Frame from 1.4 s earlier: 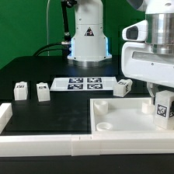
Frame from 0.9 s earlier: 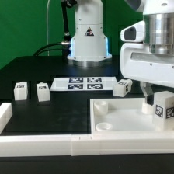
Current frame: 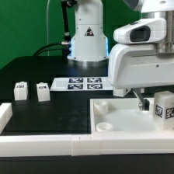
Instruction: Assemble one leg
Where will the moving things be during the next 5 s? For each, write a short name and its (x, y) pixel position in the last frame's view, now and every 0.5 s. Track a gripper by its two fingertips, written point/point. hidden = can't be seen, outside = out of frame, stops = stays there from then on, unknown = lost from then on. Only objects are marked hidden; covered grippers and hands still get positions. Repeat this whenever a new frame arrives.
white table leg with tags: (165, 111) (165, 111) (165, 111) (165, 111) (165, 111) (165, 111) (164, 111) (161, 110) (155, 110) (147, 110) (152, 109)
white square tabletop: (132, 117) (132, 117) (132, 117) (132, 117) (132, 117) (132, 117) (131, 117) (128, 116) (123, 115) (117, 114) (123, 115)
gripper: (149, 109)/outside (157, 108)/(172, 107) (157, 107)/(172, 109) (160, 105)/(171, 110) (153, 104)/outside (149, 107)/outside (148, 108)/outside (157, 107)/(172, 107) (150, 106)/(165, 109) (138, 104)/(152, 109) (132, 102)/(160, 112)

